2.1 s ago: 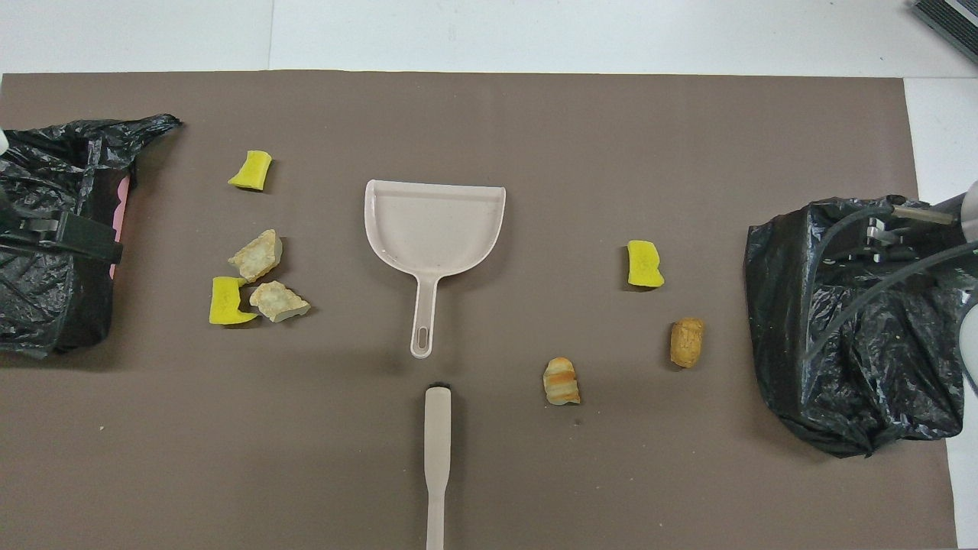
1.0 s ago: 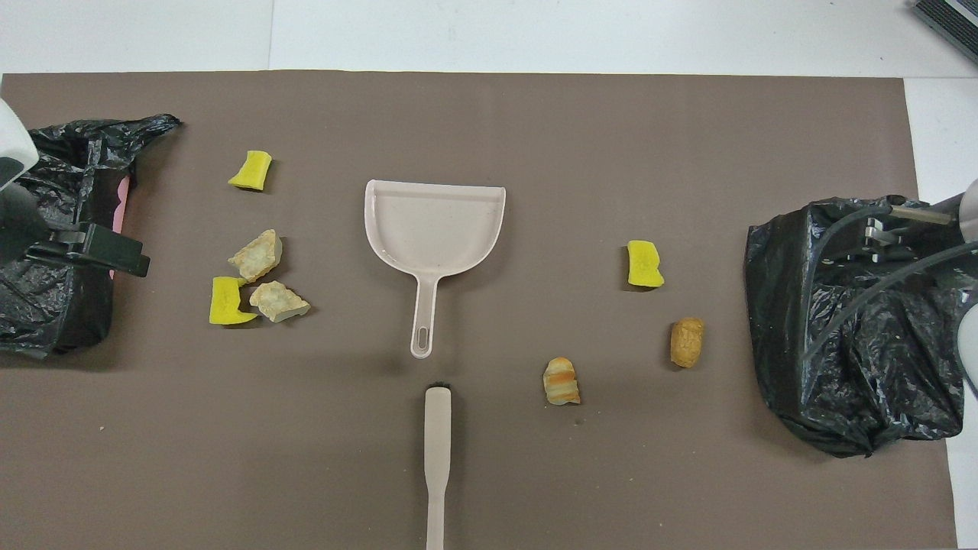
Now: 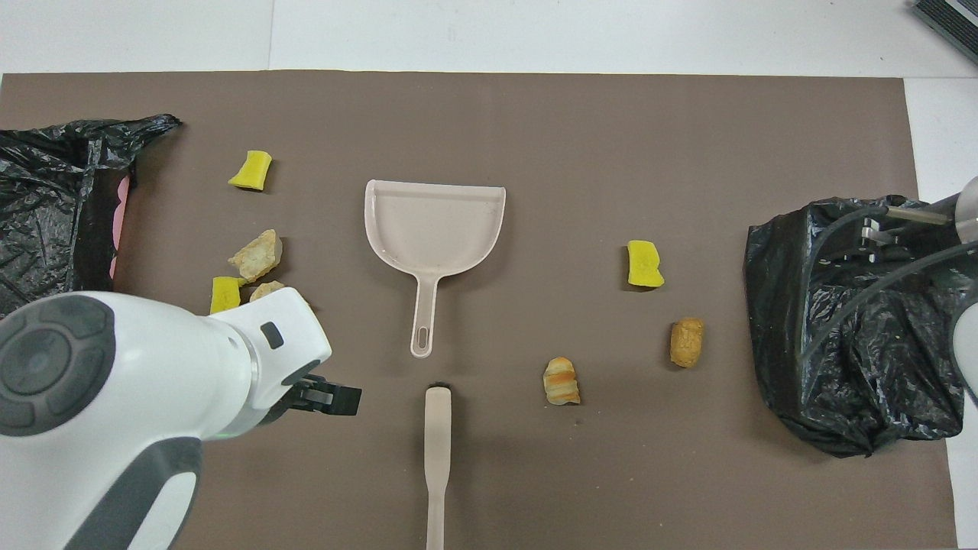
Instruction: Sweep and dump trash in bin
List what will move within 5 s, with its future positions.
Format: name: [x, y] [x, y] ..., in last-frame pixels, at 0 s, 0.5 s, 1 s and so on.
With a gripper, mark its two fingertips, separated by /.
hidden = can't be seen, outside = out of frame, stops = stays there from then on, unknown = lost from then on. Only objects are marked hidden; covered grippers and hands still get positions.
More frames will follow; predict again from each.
beige dustpan: [434, 241] [434, 241] [434, 241] [434, 241] [434, 241] [434, 241] [435, 234] [427, 215] [425, 219] [452, 246] [462, 283]
beige hand brush: [437, 471] [437, 471] [437, 471] [437, 471] [437, 471] [443, 471] [442, 468] [420, 445] [357, 384] [297, 332] [209, 279]
robot's left gripper: [341, 393]/[269, 378] [390, 462]/[324, 439] [434, 504]/[372, 484] [465, 530]/[407, 516] [452, 524]/[425, 518] [444, 519]/[427, 516] [442, 516]/[425, 513] [419, 482]/[401, 480] [359, 424]/[342, 422] [290, 372]/[273, 370] [198, 324]/[181, 322]
robot's right gripper: [902, 281]/[818, 263] [816, 257]/[737, 244] [620, 246]/[556, 231] [504, 269]/[445, 254] [446, 295]/[397, 287] [436, 305]/[399, 300] [428, 304]/[410, 301] [449, 286]/[430, 289] [496, 274]/[481, 286] [527, 261]/[521, 279] [537, 273]/[536, 291]

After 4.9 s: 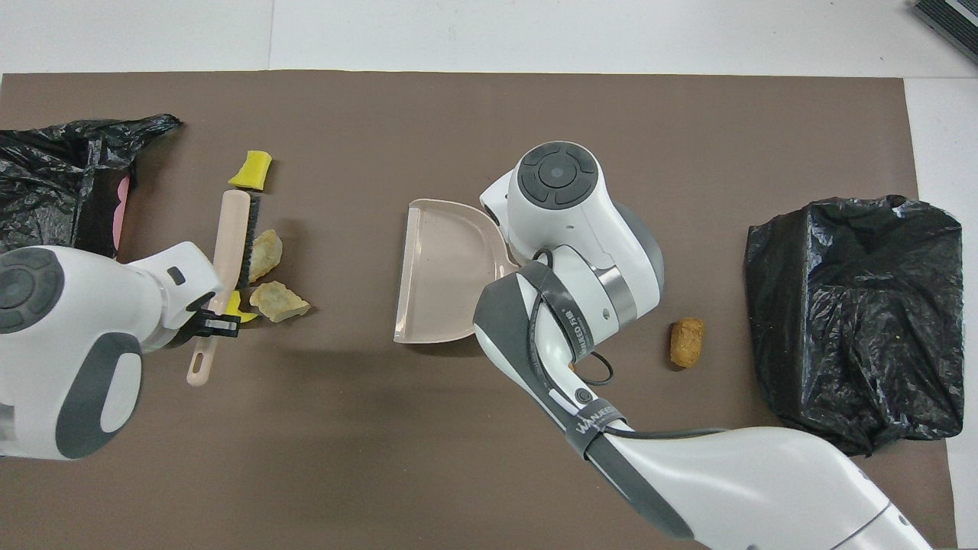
beige dustpan: [463, 275] [458, 301] [454, 308] stops
beige hand brush: [226, 277] [196, 295] [248, 320] [351, 349] [405, 351] [334, 298] [239, 249] [184, 203] [202, 214] [263, 261] [331, 318]
small yellow sponge piece: [252, 170] [252, 170] [252, 170] [252, 170] [252, 170] [252, 170] [252, 170] [252, 170] [260, 179] [320, 224] [385, 273]
L-shaped yellow sponge piece: [228, 302] [244, 306] [283, 315] [390, 328] [450, 312] [380, 287] [369, 290] [365, 292] [365, 292] [365, 292] [393, 319]
pale bread chunk: [257, 255] [270, 254] [300, 252] [375, 252] [379, 265] [383, 264] [384, 265] [384, 266] [384, 266] [384, 266] [415, 273]
bread chunk with striped crust: [278, 301] [291, 304] [322, 312] [413, 316] [463, 303] stops
robot's left gripper: [220, 323]/[202, 321] [171, 343]/[154, 341] [242, 361]/[226, 358] [351, 387]/[335, 385] [409, 393]/[393, 391] [340, 343]/[323, 341] [224, 290]/[206, 288] [174, 244]/[157, 241] [182, 250]/[167, 243] [236, 294]/[223, 284] [316, 367]/[302, 359]
robot's right gripper: [538, 268]/[537, 286] [524, 291]/[524, 309] stops

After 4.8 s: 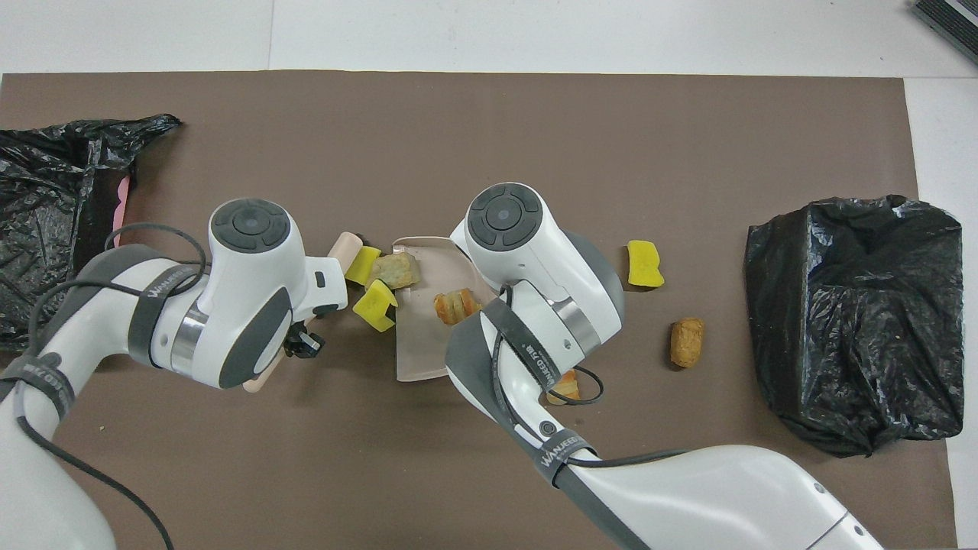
beige dustpan: [454, 309] [454, 309] [454, 309] [454, 309] [454, 309] [458, 301] [469, 281] [552, 233] [698, 229] [863, 258] [912, 307]
beige hand brush: [307, 307] [378, 340] [336, 326] [326, 317] [398, 338] [394, 338] [380, 348] [384, 400] [401, 432] [413, 444] [422, 445]
small yellow sponge piece: [362, 264] [429, 290] [375, 265] [368, 266] [426, 266] [428, 265] [435, 251] [516, 201] [660, 197] [829, 225] [874, 275]
L-shaped yellow sponge piece: [374, 306] [430, 346] [428, 345] [428, 345] [441, 339] [444, 333] [455, 316] [537, 275] [679, 276] [840, 308] [888, 353]
pale bread chunk: [396, 270] [453, 278] [446, 274] [446, 273] [449, 275] [455, 267] [469, 248] [557, 199] [704, 194] [874, 226] [923, 275]
bread chunk with striped crust: [457, 306] [472, 304] [471, 304] [471, 304] [471, 304] [475, 300] [486, 284] [571, 243] [717, 247] [881, 285] [932, 329]
robot's left gripper: [290, 347]/[276, 338] [371, 387]/[356, 380] [337, 367]/[321, 365] [327, 359]/[311, 357] [398, 384]/[382, 380] [392, 375]/[374, 371] [379, 391]/[362, 388] [374, 450]/[356, 449] [419, 479]/[402, 480] [426, 476]/[393, 480] [425, 402]/[366, 417]
robot's right gripper: [527, 288]/[528, 306] [527, 288]/[528, 306] [527, 288]/[528, 306] [527, 288]/[528, 306] [527, 288]/[528, 306] [531, 285]/[532, 303] [544, 265]/[544, 283] [635, 219]/[634, 239] [800, 224]/[799, 246] outside outside

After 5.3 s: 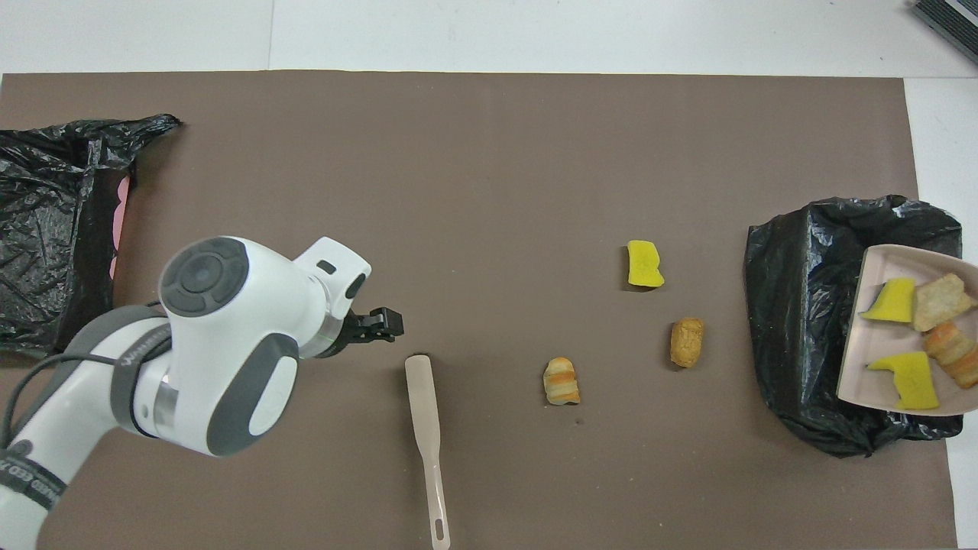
beige dustpan: [932, 333] [909, 319] [926, 339] [958, 340] [951, 318] [881, 262] [762, 200] [616, 168] [501, 174] [442, 199] [423, 214]
small yellow sponge piece: [891, 302] [835, 290] [821, 308] [827, 312] [827, 312] [827, 312] [827, 312] hidden [827, 312] stops
L-shaped yellow sponge piece: [908, 377] [868, 364] [842, 376] [840, 382] stops
pale bread chunk: [943, 301] [884, 289] [859, 293] [853, 293] [853, 293] [853, 293] [853, 293] hidden [853, 293] stops
bread chunk with striped crust: [954, 353] [905, 338] [872, 351] [853, 356] stops
robot's left gripper: [388, 333]/[329, 346] [252, 249]/[187, 253] [160, 258]/[85, 260] [141, 265]/[65, 267] [123, 265]/[41, 263] [103, 265]/[16, 263] stops
robot's right gripper: outside outside outside outside outside outside [827, 280]/[805, 292] [631, 247]/[609, 251] [506, 241]/[486, 241] [434, 271]/[415, 271] [424, 280]/[405, 279]

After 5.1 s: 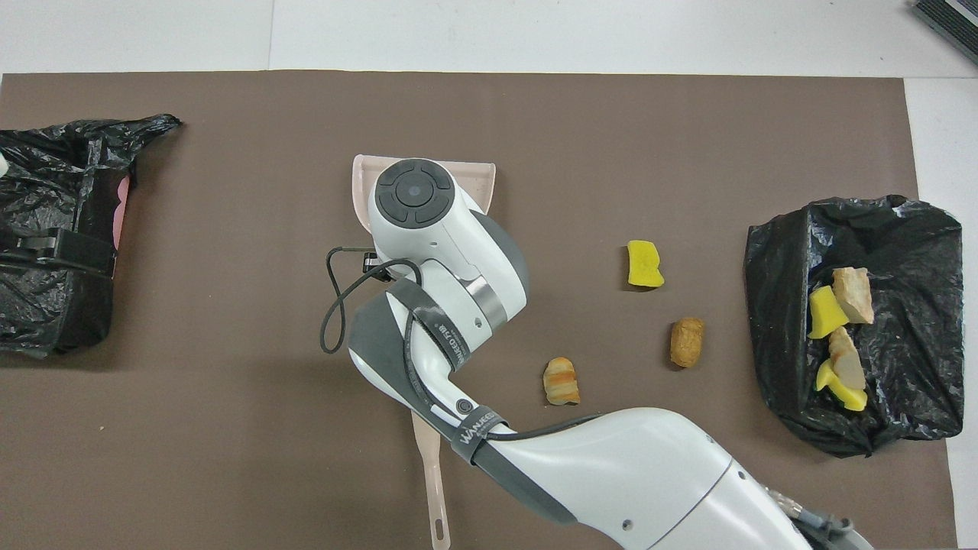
beige hand brush: [426, 445] [426, 445] [426, 445] [426, 445] [426, 445] [426, 445] [426, 445] [426, 444] [452, 441] [544, 427] [663, 400]
robot's left gripper: [101, 265]/[14, 263] [101, 265]/[14, 263] [101, 265]/[14, 263] [101, 265]/[14, 263] [101, 265]/[14, 263] [101, 265]/[14, 263] [106, 265]/[19, 263] [124, 256]/[38, 251] [146, 248]/[65, 243] [176, 246]/[97, 238] [285, 240]/[218, 233]
robot's right gripper: [423, 282]/[404, 280] [421, 284]/[402, 283] [424, 283]/[401, 282] [425, 284]/[389, 283] [454, 389]/[412, 394] [459, 483]/[421, 490] [452, 503]/[416, 511] [445, 503]/[428, 506] [459, 505]/[442, 507] [548, 499]/[530, 496] [658, 457]/[641, 452]

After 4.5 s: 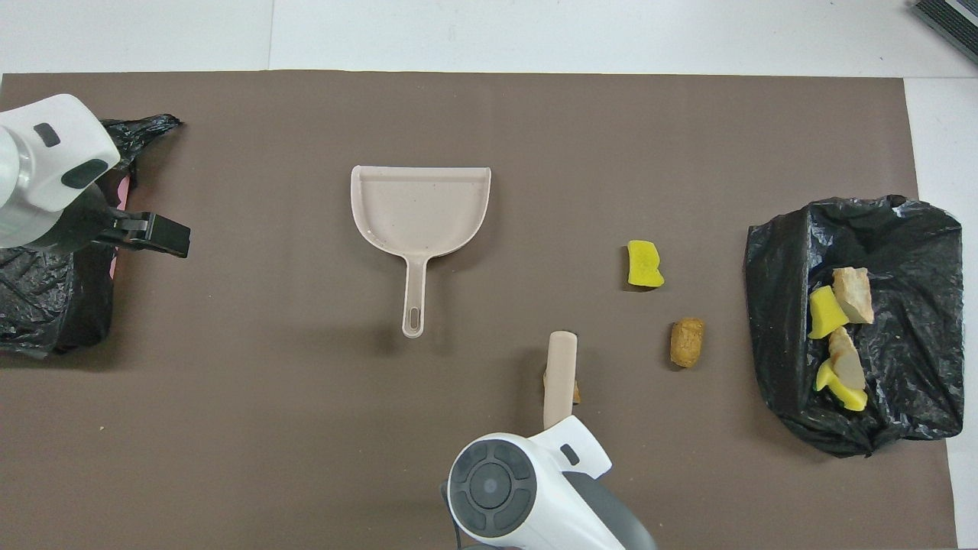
beige dustpan: [420, 228] [420, 228] [420, 228] [420, 228] [417, 226] [392, 203] [346, 190] [336, 227] [343, 287] [372, 311] [401, 320]
beige hand brush: [555, 425] [673, 397] [725, 388] [710, 384] [662, 361] [590, 353] [582, 371] [569, 419] [543, 446] [515, 428] [484, 405]
yellow sponge piece: [645, 264] [645, 264] [645, 264] [645, 264] [643, 261] [610, 250] stops
brown nugget: [686, 342] hidden hidden hidden [642, 307] [575, 298] [530, 299] [525, 299] [526, 299] [520, 291] [515, 283]
small striped croissant piece: [561, 382] [561, 382] [561, 382] [561, 382] [561, 382] [561, 382] hidden hidden [556, 377] [515, 349] [459, 314]
robot's left gripper: [178, 246]/[100, 238] [302, 241]/[236, 235] [418, 258]/[359, 260] [442, 289]/[386, 291] [425, 293]/[406, 294] [378, 273]/[359, 270] [294, 256]/[277, 247] [243, 270]/[235, 252] [228, 296]/[228, 277] [272, 323]/[273, 304] [308, 335]/[307, 316]
robot's right gripper: [556, 495]/[539, 492] [668, 456]/[650, 451] [725, 442]/[707, 436] [687, 450]/[670, 444] [648, 409]/[632, 403] [584, 406]/[568, 402] [562, 427]/[544, 424] [556, 484]/[539, 475] [518, 519]/[505, 508] [514, 468]/[498, 463] [500, 464]/[484, 466]

